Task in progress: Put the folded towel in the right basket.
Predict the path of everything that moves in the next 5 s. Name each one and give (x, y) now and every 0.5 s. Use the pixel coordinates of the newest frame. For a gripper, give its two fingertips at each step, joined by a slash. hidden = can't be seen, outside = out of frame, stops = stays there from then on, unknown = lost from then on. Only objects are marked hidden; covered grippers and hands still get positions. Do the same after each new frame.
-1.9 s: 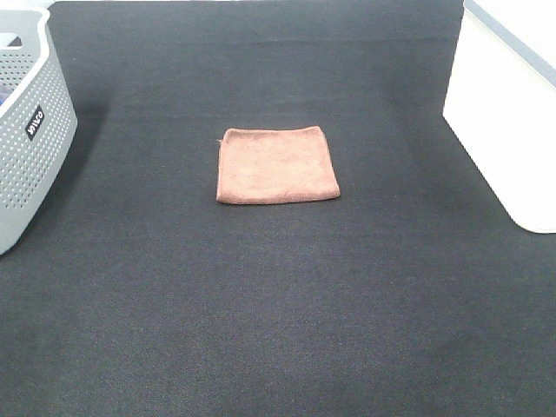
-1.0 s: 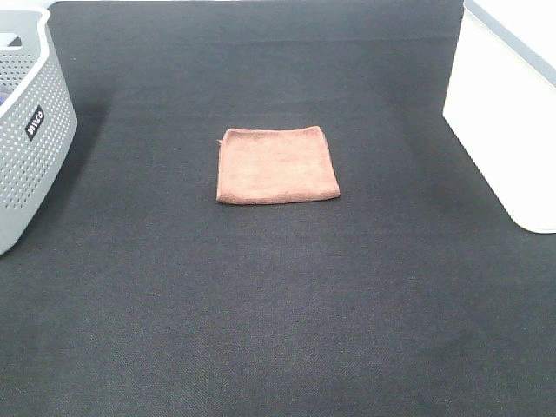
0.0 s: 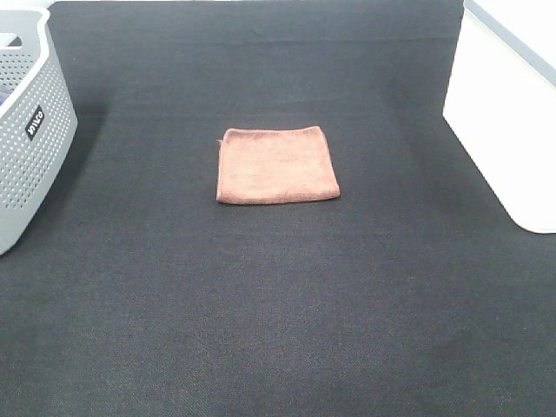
black robot gripper: outside outside outside outside outside outside outside (362, 82)/(414, 87) (312, 126)/(355, 141) (300, 149)/(341, 163) (300, 164)/(330, 170)

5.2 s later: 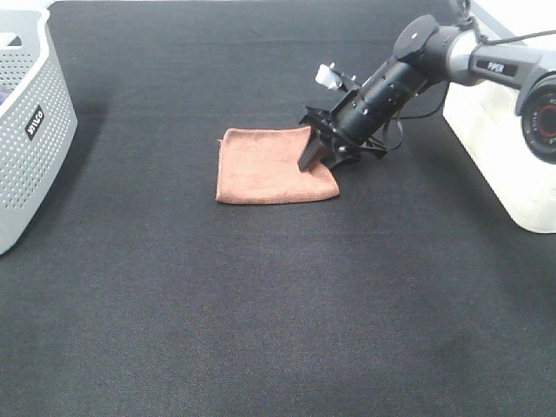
folded orange towel: (276, 166) (281, 156) (312, 100) (369, 11) (529, 6) (550, 40) hidden hidden hidden hidden hidden
black robot gripper: (301, 168)/(325, 169) (304, 142)/(322, 140) (308, 100)/(322, 97) outside outside outside outside outside outside outside outside

